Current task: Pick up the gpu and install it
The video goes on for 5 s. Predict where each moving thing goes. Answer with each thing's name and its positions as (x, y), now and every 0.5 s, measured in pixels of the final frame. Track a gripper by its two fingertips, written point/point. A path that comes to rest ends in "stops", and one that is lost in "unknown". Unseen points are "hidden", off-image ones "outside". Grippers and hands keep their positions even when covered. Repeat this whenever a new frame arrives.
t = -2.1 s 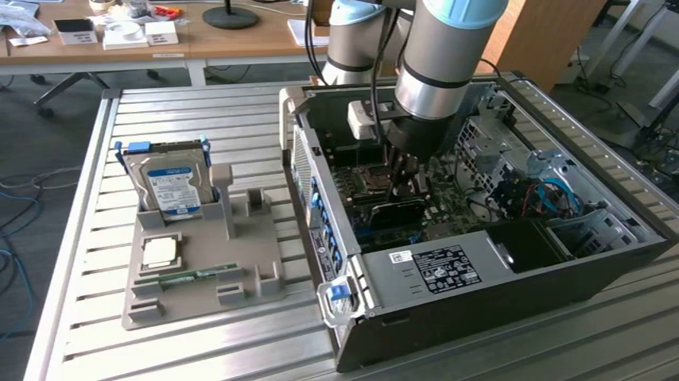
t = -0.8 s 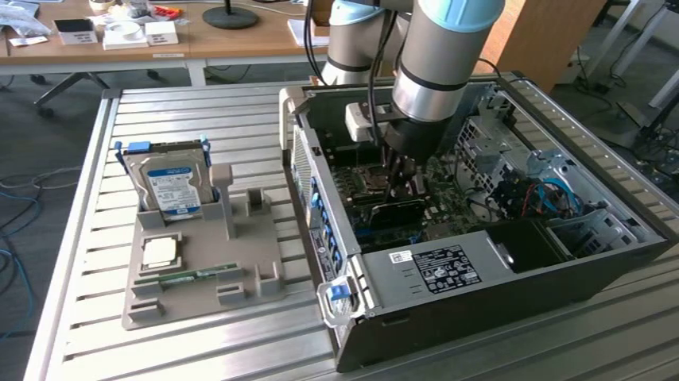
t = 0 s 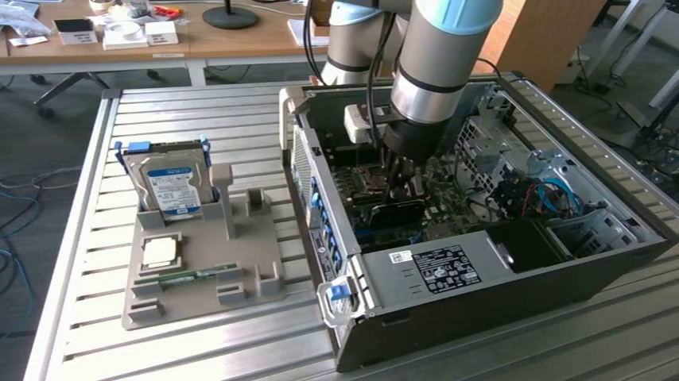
robot gripper: (385, 202)/(407, 199) (385, 203)/(407, 199) (385, 203)/(407, 200) (384, 204)/(407, 200) (384, 204)/(406, 201) (384, 204)/(406, 201) (384, 204)/(406, 201) (385, 200)/(407, 197) (386, 195)/(408, 192) (387, 189)/(410, 186) (389, 185)/(411, 182)

